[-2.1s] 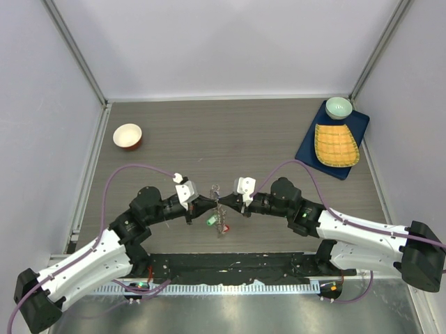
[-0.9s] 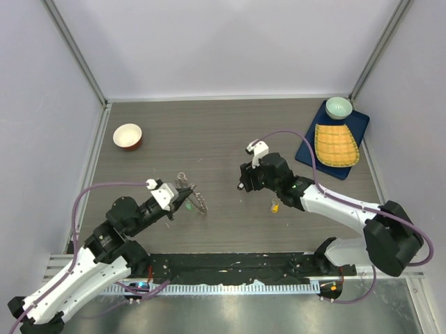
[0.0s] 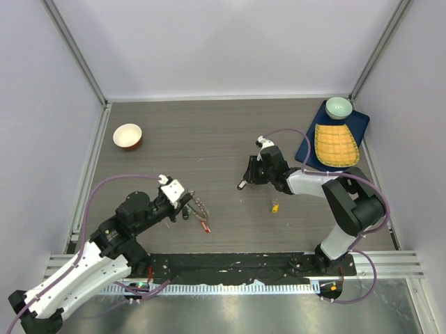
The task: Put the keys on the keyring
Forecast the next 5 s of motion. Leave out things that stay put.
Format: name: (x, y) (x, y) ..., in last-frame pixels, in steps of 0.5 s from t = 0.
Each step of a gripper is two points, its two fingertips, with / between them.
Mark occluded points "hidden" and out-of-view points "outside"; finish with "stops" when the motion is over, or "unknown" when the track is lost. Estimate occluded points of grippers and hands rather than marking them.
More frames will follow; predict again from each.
large metal keyring: (198, 206) (199, 207) (199, 208) (206, 211) (214, 209) (217, 214) (218, 215) stops
key with black tag: (242, 184) (242, 184) (242, 180) (229, 180) (225, 202) (224, 207) (223, 210) stops
key with green tag: (188, 212) (189, 214) (189, 214) (198, 215) hidden (210, 225) stops
key with red tag: (206, 227) (206, 228) (206, 228) (213, 232) hidden (222, 242) (225, 238) stops
robot's left gripper: (192, 196)/(192, 196) (192, 196)/(192, 196) (193, 197)/(193, 197) (203, 202)/(203, 202) (211, 201)/(211, 201) (213, 205)/(214, 205) (216, 207)/(216, 207) stops
robot's right gripper: (245, 177)/(251, 177) (245, 178)/(247, 178) (246, 174)/(246, 174) (233, 174)/(233, 174) (228, 196)/(228, 196) (226, 203)/(226, 203) (224, 207)/(224, 206) stops

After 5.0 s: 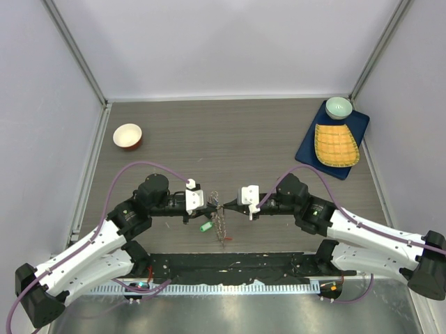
key with black tag: (223, 210) (223, 211) (223, 211) (223, 211) (223, 211) (223, 211) (222, 211) (221, 211) (213, 216) (210, 215) (208, 214)

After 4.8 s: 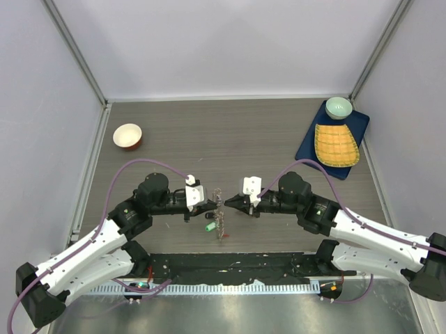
large metal keyring: (219, 214) (208, 207) (203, 206) (200, 208) (199, 209) (198, 209) (198, 209) (198, 209) (201, 208) (211, 191) (219, 195)
key with black tag: (211, 215) (200, 210) (193, 210) (187, 211) (184, 212) (184, 212) (184, 212) (184, 212) (189, 211) hidden hidden
key with green tag: (211, 226) (206, 220) (202, 219) (199, 219) (197, 220) (197, 220) (197, 221) (197, 221) (199, 219) (209, 203) (223, 204)
key with red tag: (225, 235) (214, 233) (208, 231) (205, 231) (202, 231) (202, 231) (201, 232) (201, 232) (204, 229) hidden hidden
key with blue tag: hidden (256, 199) (256, 199) (256, 199) (257, 198) (258, 198) (257, 197) (257, 196) (251, 185) (241, 173) (236, 181)
robot's left gripper: (217, 206)/(217, 206) (208, 199)/(208, 199) (193, 196)/(193, 196) (192, 198)/(192, 198) (192, 198)/(193, 198) (193, 198)/(193, 198) (193, 199)/(193, 199) (193, 199)/(193, 199) (195, 200)/(195, 200) (208, 180)/(208, 180) (215, 183)/(215, 183)
robot's right gripper: (225, 203)/(225, 202) (237, 191)/(239, 189) (257, 192)/(258, 192) (261, 192)/(264, 193) (262, 197)/(265, 198) (260, 195)/(263, 196) (259, 196)/(262, 196) (260, 195)/(260, 195) (253, 183)/(253, 183) (246, 166)/(246, 166) (238, 178)/(238, 177)

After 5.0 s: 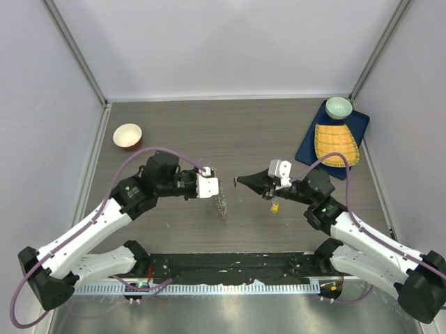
large metal keyring: (220, 195) (221, 200) stops
key with blue tag: (236, 182) (229, 192) (226, 197) (225, 196) (225, 196) (225, 195) (226, 193) stops
robot's left gripper: (215, 184)/(215, 184) (217, 193)/(217, 193) (219, 195)/(219, 195) stops
robot's right gripper: (238, 178)/(238, 178) (225, 196)/(225, 195) (226, 195)/(226, 195) stops

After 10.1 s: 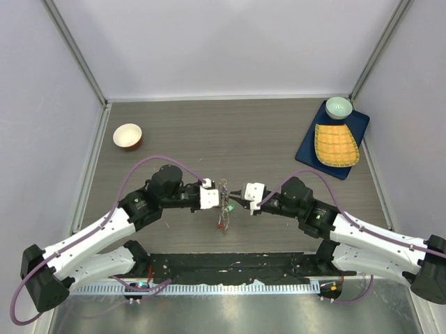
large metal keyring: (224, 205) (223, 206) (222, 208) (223, 210) (223, 211) (223, 214) (223, 213) (223, 211) (221, 207) stops
key with black tag: hidden hidden hidden hidden (217, 216) (213, 216) (213, 216) (213, 215) (212, 212) (211, 209) (211, 207)
key with green tag: (230, 208) (222, 216) (217, 221) (217, 222) (217, 223) (217, 225) (217, 227) (217, 226) (217, 222) (217, 218) (217, 217)
robot's left gripper: (222, 197)/(222, 197) (218, 199)/(218, 199) (220, 200)/(220, 200) (221, 201)/(221, 201) (221, 204)/(221, 204) (221, 206)/(221, 206) (220, 204)/(221, 205) (221, 203)/(221, 203) (219, 196)/(219, 196) (214, 191)/(214, 191) (201, 179)/(208, 186)
robot's right gripper: (230, 197)/(230, 193) (229, 199)/(230, 195) (226, 203)/(227, 198) (227, 201)/(227, 201) (227, 203)/(227, 203) (226, 205)/(226, 204) (226, 205)/(226, 205) (226, 204)/(226, 204) (225, 201)/(225, 201) (223, 195)/(223, 195) (224, 196)/(224, 195)

